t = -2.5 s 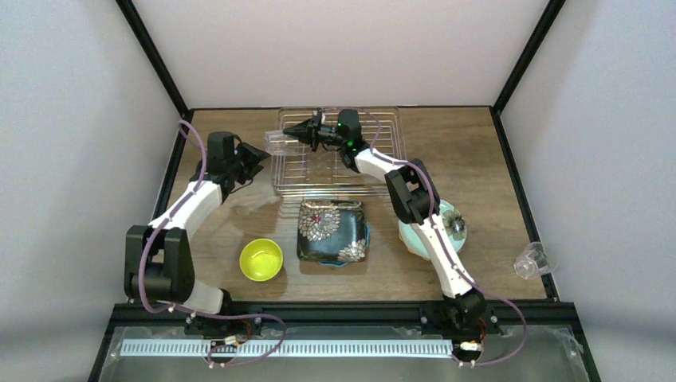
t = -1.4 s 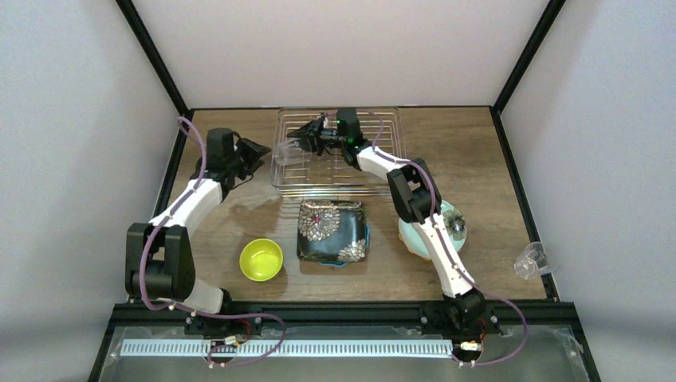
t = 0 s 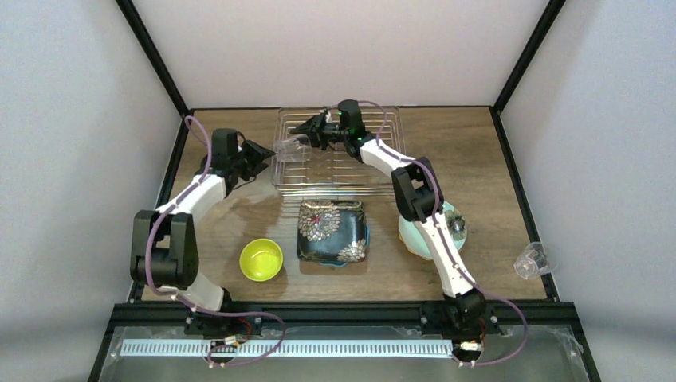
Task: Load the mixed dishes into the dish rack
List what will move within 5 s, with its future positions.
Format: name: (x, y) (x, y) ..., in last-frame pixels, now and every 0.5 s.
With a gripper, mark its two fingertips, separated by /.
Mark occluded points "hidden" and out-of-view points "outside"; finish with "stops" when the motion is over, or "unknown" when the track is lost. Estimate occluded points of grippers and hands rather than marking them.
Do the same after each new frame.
right gripper: (289, 131)/(304, 142) (295, 130)/(307, 140) (301, 130)/(311, 139) (307, 132)/(314, 140) (308, 132)/(315, 140) (306, 126)/(312, 134) (305, 126)/(311, 133) (307, 129)/(313, 137) (306, 132)/(313, 139) (304, 134)/(311, 140) (304, 137)/(308, 141)

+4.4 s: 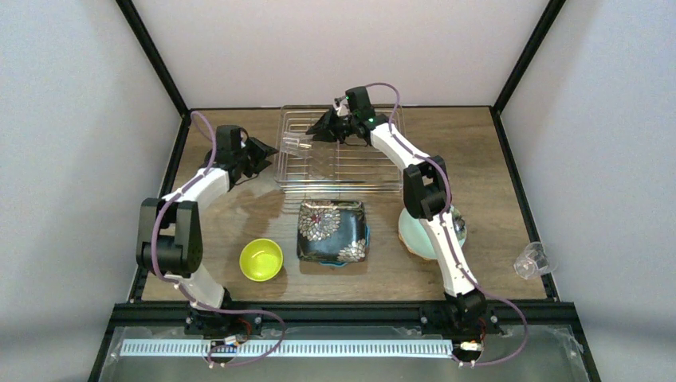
left gripper: (279, 151)/(272, 164) (279, 152)/(272, 165) (279, 152)/(272, 165) (278, 153)/(272, 165) (278, 153)/(271, 165) (278, 153)/(272, 165) (279, 153)/(272, 164) (279, 152)/(273, 163) (282, 152)/(276, 163) (289, 156)/(281, 167) (294, 159)/(285, 170)

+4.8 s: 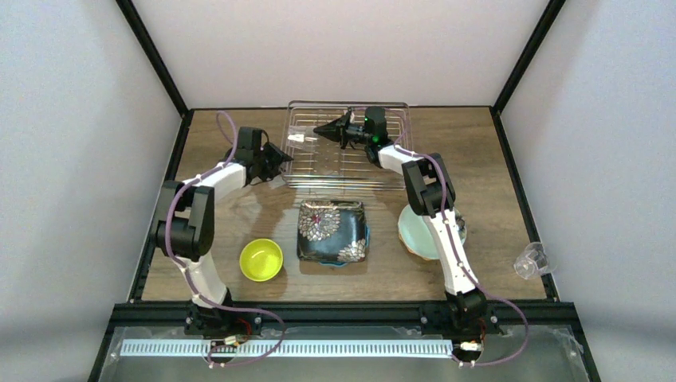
clear drinking glass: (302, 138) (302, 133) (300, 121) (299, 117) (300, 121) (303, 127) (304, 128) (304, 133) stops
right gripper: (313, 130)/(315, 133) (312, 125)/(314, 128) (310, 111)/(312, 114) (308, 107)/(311, 110) (308, 112)/(312, 115) (308, 113)/(312, 121) (308, 115)/(313, 124) (312, 120)/(318, 129) (316, 123)/(322, 131) (323, 123)/(331, 131) (354, 115)/(360, 123)

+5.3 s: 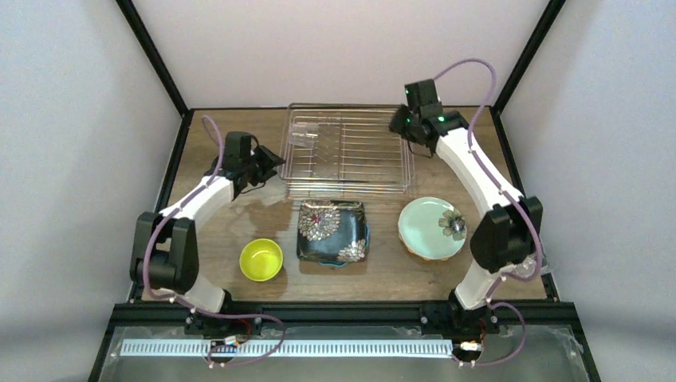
clear drinking glass: (533, 261) hidden hidden hidden hidden hidden hidden hidden hidden hidden (501, 192)
right gripper: (392, 122)/(392, 131) (411, 150)/(415, 162) (439, 169)/(444, 183) (473, 183)/(477, 197) (502, 194)/(505, 209) (507, 195)/(509, 211) (512, 200)/(514, 216) (513, 206)/(515, 221) (511, 212)/(514, 226) (508, 218)/(512, 231) (485, 168)/(493, 180)

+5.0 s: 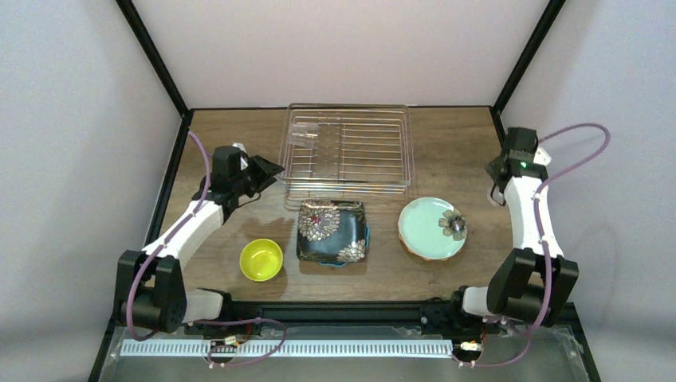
clear drinking glass: (501, 192) (435, 138) (383, 120) (347, 128) (310, 135) (294, 140) (292, 142) (290, 144) (291, 147) (294, 148) (297, 149)
left gripper: (285, 169)/(277, 180) (282, 169)/(274, 180) (279, 166)/(271, 177) (278, 163)/(270, 176) (276, 161)/(269, 174) stops
right gripper: (485, 168)/(493, 180) (426, 126)/(435, 132) (375, 109)/(384, 116) (341, 116)/(347, 122) (306, 124)/(311, 128) (291, 128)/(294, 132) (288, 130)/(292, 134) (285, 132)/(289, 136) (285, 134)/(292, 142) (289, 134)/(296, 142) (292, 133)/(300, 142)

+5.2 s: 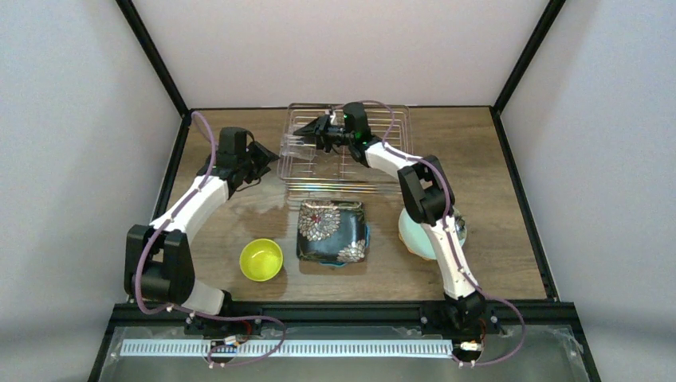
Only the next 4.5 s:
clear drinking glass: (298, 149) (301, 153) (303, 155) (305, 157) (308, 158) (312, 158) stops
right gripper: (293, 133)/(302, 141) (294, 138)/(307, 149) (296, 141)/(309, 151) (298, 144)/(310, 153) (303, 146)/(315, 154) (310, 146)/(321, 154) (317, 147)/(328, 154) (324, 147)/(335, 153) (336, 132)/(348, 137) (346, 136)/(357, 139)

